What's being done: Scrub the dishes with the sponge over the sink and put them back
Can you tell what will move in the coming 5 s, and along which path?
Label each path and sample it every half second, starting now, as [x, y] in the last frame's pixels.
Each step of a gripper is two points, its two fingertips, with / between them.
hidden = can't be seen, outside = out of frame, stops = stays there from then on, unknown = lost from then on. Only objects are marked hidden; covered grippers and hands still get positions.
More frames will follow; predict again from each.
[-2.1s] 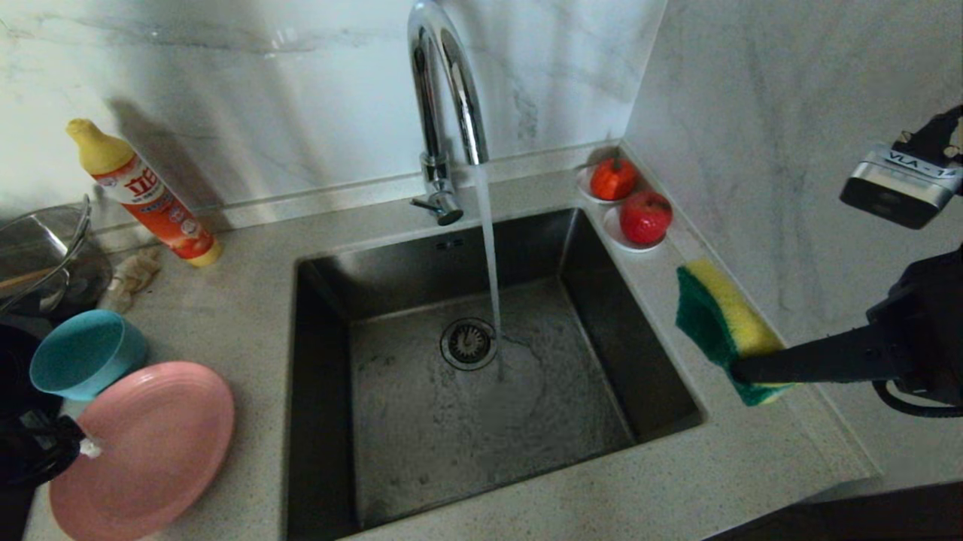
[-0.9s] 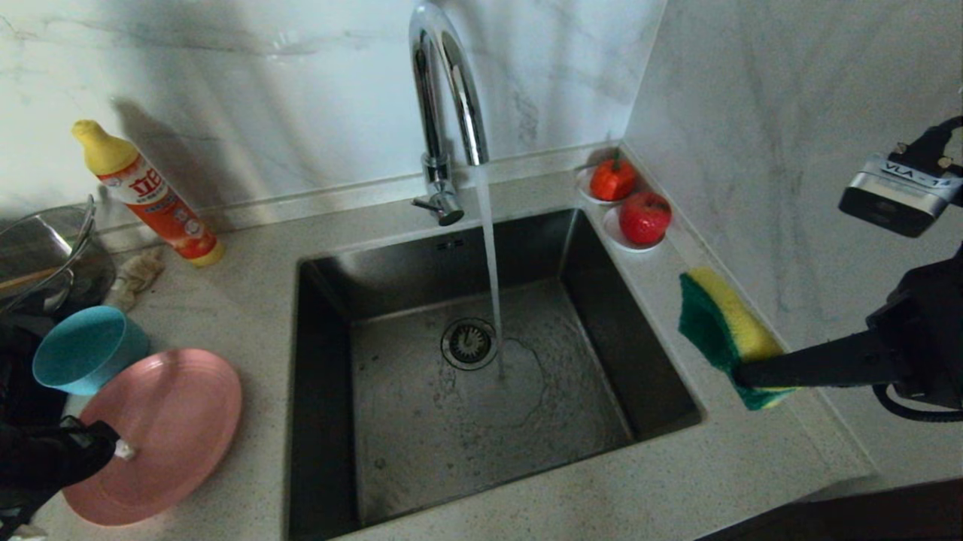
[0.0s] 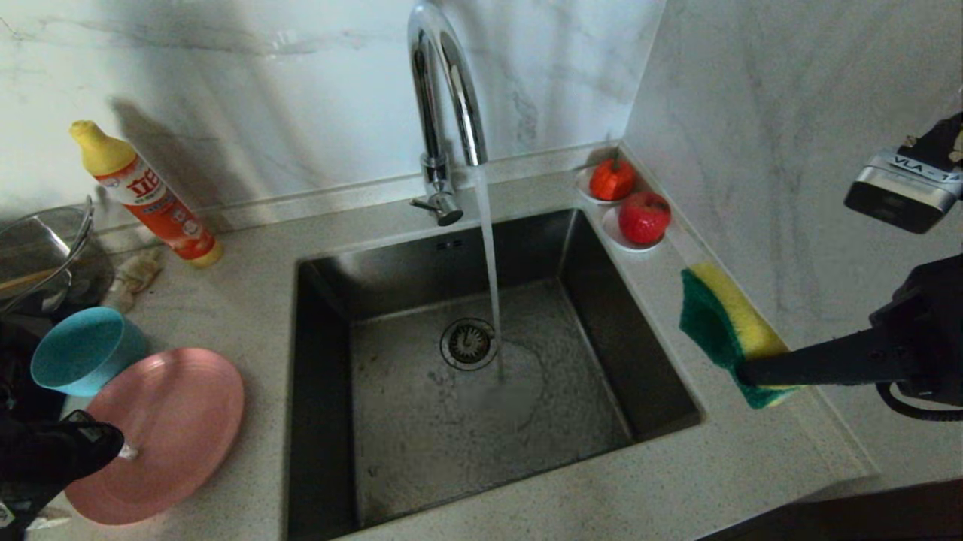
pink plate: [155, 436] [161, 428] [184, 406] [220, 387] [267, 356] [331, 329] [392, 318] [428, 317] [460, 316] [489, 317] [463, 336]
yellow and green sponge: [736, 335] [735, 338] [732, 339] [730, 341] [732, 341] [743, 338] [763, 328] [768, 329] [771, 332] stops
robot's left gripper: [68, 527]/[137, 467] [98, 504]/[113, 491] [111, 476]/[115, 472] [143, 442]/[144, 441] [186, 409]/[187, 408] [253, 373]/[254, 372] [315, 353]/[316, 353] [359, 327]/[360, 326] [394, 326]/[395, 326] [421, 335]/[422, 335] [409, 373]/[410, 372]
robot's right gripper: [751, 374]/[751, 374] [749, 376]/[750, 376] [747, 378]/[747, 378] [743, 380]/[744, 380] [746, 380]/[746, 380] [757, 376]/[757, 376] [778, 366]/[778, 366] [787, 364]/[787, 365] stops

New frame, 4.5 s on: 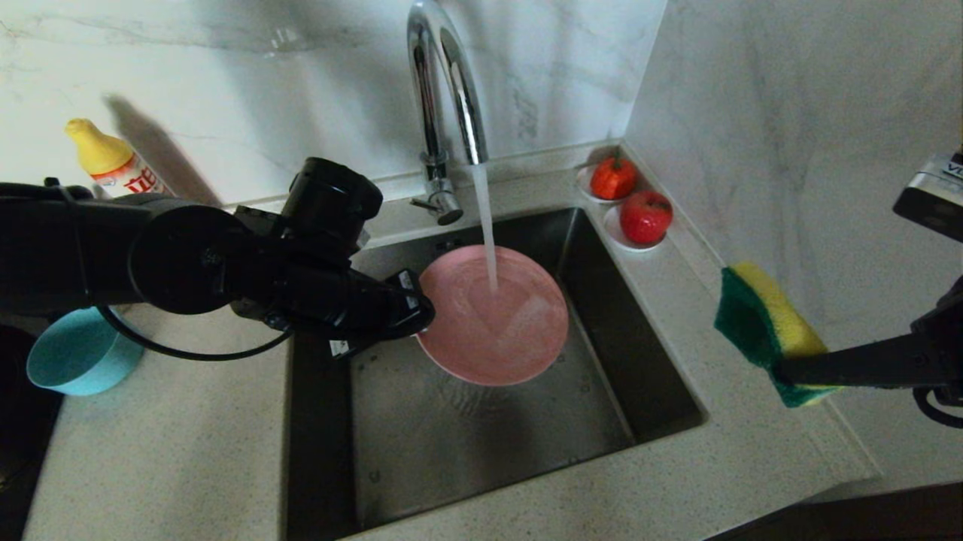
pink plate: [491, 316] [465, 335] [431, 340] [381, 306] [351, 267] [339, 229] [336, 198] [340, 241] [357, 308] [376, 377] [394, 426]
yellow and green sponge: [773, 335] [775, 335] [775, 337] [772, 343] [772, 347] [769, 352] [774, 354] [792, 356] [751, 408] [707, 463] [649, 502]
robot's left gripper: [419, 334]/[420, 333] [411, 372]/[412, 372] [362, 351]/[363, 351] [298, 305]/[300, 305] [265, 248]/[266, 248] [248, 201]/[249, 201] [239, 142]/[241, 143] [247, 208]/[249, 209] [251, 336]/[252, 337] [230, 382]/[231, 383] [273, 380]/[274, 381]
robot's right gripper: [788, 372]/[788, 373] [790, 371]/[790, 371] [791, 375]/[791, 375] [787, 382]/[787, 382] [786, 386]/[786, 386] [781, 392]/[781, 392] [781, 391]/[781, 391] [809, 400]/[808, 399] [841, 527]/[839, 526] outside outside

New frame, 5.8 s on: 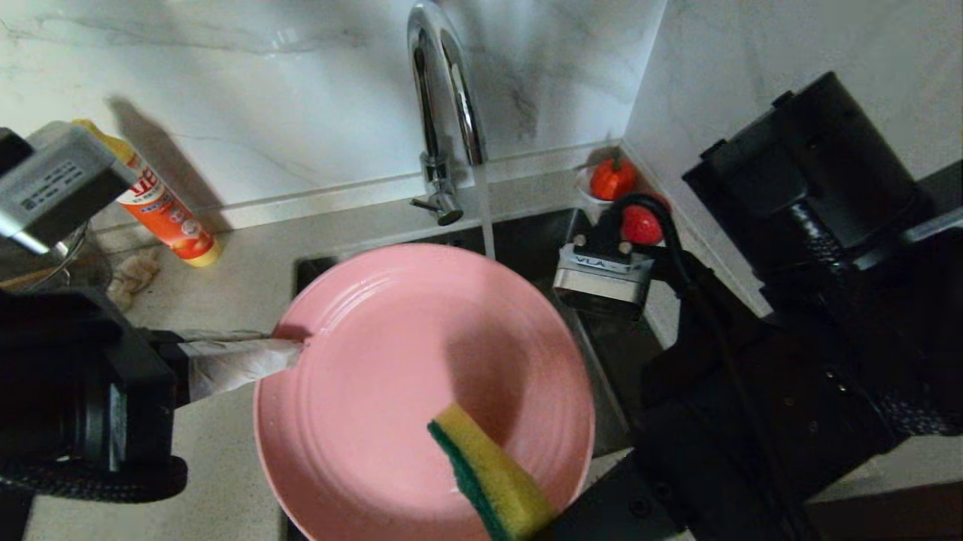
pink plate: [423, 409] [408, 430] [408, 458] [424, 485] [433, 464] [432, 443] [431, 430] [431, 434] [432, 442] [432, 449] [426, 468]
yellow and green sponge: [498, 490] [455, 471] [428, 462] [400, 462] [383, 492] [404, 521] [447, 509] [493, 446] [488, 407] [448, 415] [405, 484]
robot's left gripper: [292, 355]/[293, 356] [280, 364]/[282, 365] [292, 387]/[293, 388] [308, 401]/[309, 402] [313, 386]/[314, 387] [307, 361]/[308, 362] [307, 343]/[308, 344] [306, 350]/[307, 351] [309, 365]/[310, 366] [312, 362]/[313, 363] [318, 365]/[319, 366]
robot's right gripper: outside [461, 523]/[463, 522] [429, 485]/[431, 484] [396, 521]/[399, 520] outside outside outside [535, 485]/[536, 484] [511, 424]/[512, 424] [453, 455]/[454, 454] outside

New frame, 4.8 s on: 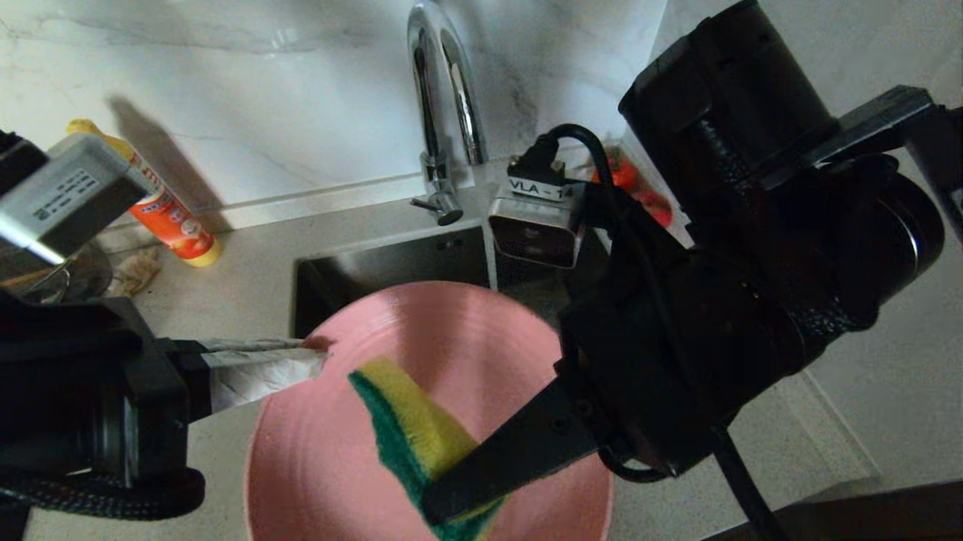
pink plate: [430, 460] [419, 480] [398, 502] [400, 487] [400, 482] [400, 470] [400, 467] [397, 489] [395, 502] stops
yellow and green sponge: [424, 451] [375, 533] [369, 539] [344, 539] [340, 539] [384, 538] [426, 522] [459, 467] [483, 432] [509, 437] [505, 453]
robot's left gripper: [316, 365]/[317, 366] [310, 378]/[311, 379] [291, 398]/[292, 399] [295, 388]/[296, 389] [294, 384]/[295, 385] [292, 378]/[293, 379] [290, 374]/[291, 375] [294, 379]/[295, 380] [292, 389]/[293, 390] [291, 388]/[292, 389] [294, 395]/[295, 396]
robot's right gripper: [427, 513]/[429, 511] outside outside outside outside outside outside [495, 498]/[496, 498] [502, 475]/[504, 475] [529, 488]/[531, 487] [538, 511]/[539, 511]

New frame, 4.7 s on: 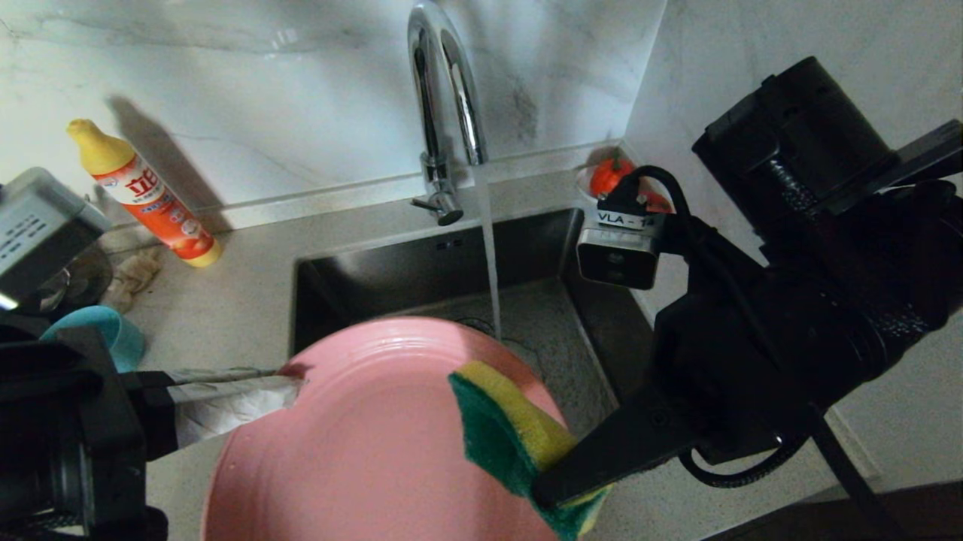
pink plate: [394, 506] [406, 506] [401, 500] [395, 493] [393, 495] [391, 498] [391, 501] [407, 496] [439, 466] [475, 414] [491, 369]
yellow and green sponge: [524, 448] [488, 458] [437, 487] [384, 518] [440, 488] [503, 455] [571, 422] [671, 374] [771, 298] [815, 277] [819, 294]
robot's left gripper: [292, 391]/[293, 392] [301, 393]/[302, 394] [298, 382]/[299, 383] [293, 381]/[294, 382] [292, 376]/[293, 377] [291, 376]/[292, 377] [292, 379]/[293, 380] [312, 396]/[313, 397] [360, 391]/[361, 391] [395, 349]/[396, 349] [416, 321]/[417, 321]
robot's right gripper: [542, 500]/[543, 500] [513, 535]/[514, 534] outside outside [450, 501]/[452, 501] [516, 478]/[517, 478] [590, 477]/[591, 478] [704, 432]/[703, 432] [824, 336]/[822, 337] [857, 321]/[855, 322] [860, 343]/[858, 345]

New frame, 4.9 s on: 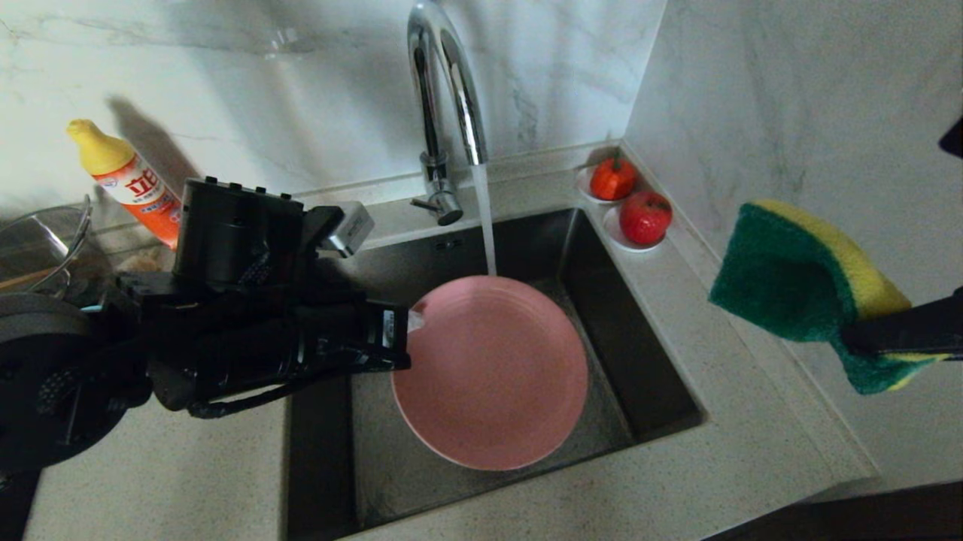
pink plate: [489, 373] [501, 344] [508, 331] [512, 324] [503, 333] [465, 340] [408, 349] [352, 353] [311, 334] [288, 305] [275, 308]
yellow and green sponge: [822, 292] [803, 312] [798, 320] [800, 322] [804, 327] [809, 338] [806, 359] [808, 369] [811, 378] [803, 389] [802, 395]
robot's left gripper: [413, 325]/[414, 325] [428, 310]/[429, 311] [436, 292]/[437, 292] [444, 288]/[445, 288] [437, 302]/[438, 302] [401, 304]/[402, 304] [341, 309]/[342, 310] [297, 295]/[298, 295] [257, 269]/[259, 269] [238, 231]/[239, 232] [225, 238]/[226, 239]
robot's right gripper: [861, 340]/[859, 341] [837, 358]/[835, 359] [838, 373]/[836, 374] [838, 372]/[836, 373] [845, 376]/[843, 377] [852, 386]/[850, 387] [845, 413]/[843, 414] [844, 422]/[842, 422] [848, 434]/[846, 435] [841, 443]/[839, 443] [835, 453]/[834, 453]

